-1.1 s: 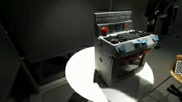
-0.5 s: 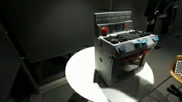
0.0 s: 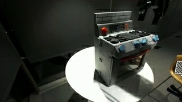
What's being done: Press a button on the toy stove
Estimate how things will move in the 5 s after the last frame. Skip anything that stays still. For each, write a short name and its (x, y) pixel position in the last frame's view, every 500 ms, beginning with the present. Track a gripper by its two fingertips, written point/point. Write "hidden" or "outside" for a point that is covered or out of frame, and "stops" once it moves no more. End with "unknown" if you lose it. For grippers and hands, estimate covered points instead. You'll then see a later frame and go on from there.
black robot gripper: (141, 20)/(154, 25) (130, 19)/(143, 21) (124, 20)/(136, 21) (124, 20)/(136, 21) (125, 21)/(137, 21) (126, 23)/(138, 23) (127, 24)/(139, 25) (127, 25)/(139, 26) (126, 26)/(138, 27) (130, 24)/(142, 24) (135, 21)/(148, 21)

